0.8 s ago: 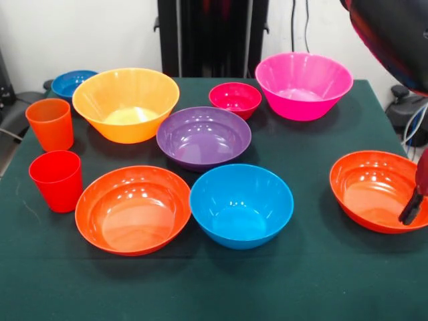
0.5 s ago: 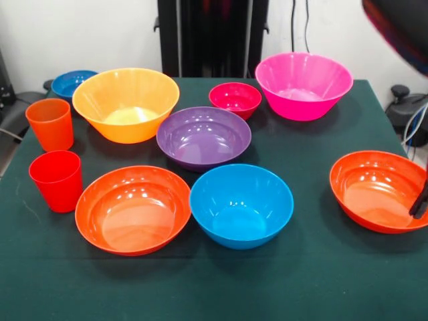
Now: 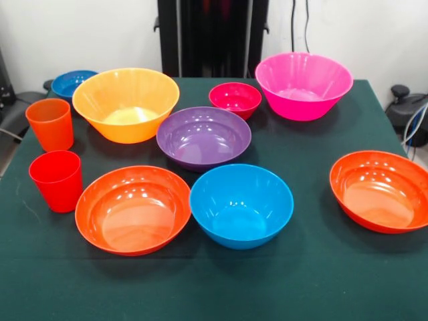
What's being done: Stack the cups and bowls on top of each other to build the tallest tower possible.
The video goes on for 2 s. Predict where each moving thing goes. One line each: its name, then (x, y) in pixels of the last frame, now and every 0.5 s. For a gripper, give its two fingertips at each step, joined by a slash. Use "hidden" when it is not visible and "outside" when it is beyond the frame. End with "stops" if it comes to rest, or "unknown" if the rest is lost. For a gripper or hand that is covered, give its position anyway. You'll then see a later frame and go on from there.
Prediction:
gripper: outside outside outside/(393, 121) (397, 133)/(360, 120) (359, 135)/(323, 123)

